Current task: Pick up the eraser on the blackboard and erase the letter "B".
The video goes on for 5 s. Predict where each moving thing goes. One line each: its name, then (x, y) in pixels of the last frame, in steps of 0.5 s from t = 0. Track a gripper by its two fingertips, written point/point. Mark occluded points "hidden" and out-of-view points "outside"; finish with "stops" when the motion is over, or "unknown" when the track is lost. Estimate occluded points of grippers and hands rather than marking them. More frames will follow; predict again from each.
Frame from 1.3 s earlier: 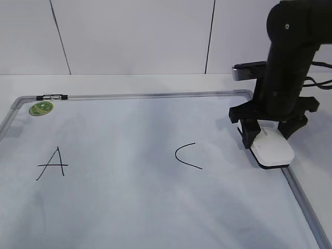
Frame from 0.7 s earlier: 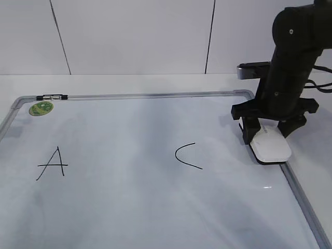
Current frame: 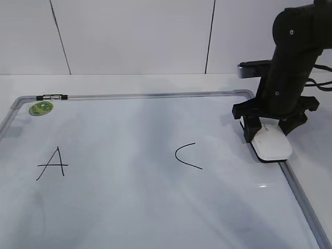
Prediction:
white eraser: (266, 137) (265, 145) stops
robot's left gripper: outside outside outside outside outside outside outside/(5, 160) outside/(2, 117) outside outside outside
robot's right gripper: (251, 140)/(276, 137) (250, 151)/(276, 148) (250, 151)/(276, 148) (247, 153)/(280, 149) (249, 143)/(281, 139) (247, 124)/(277, 120) (244, 122)/(274, 119) (248, 94)/(279, 93) (289, 75)/(328, 75) outside outside

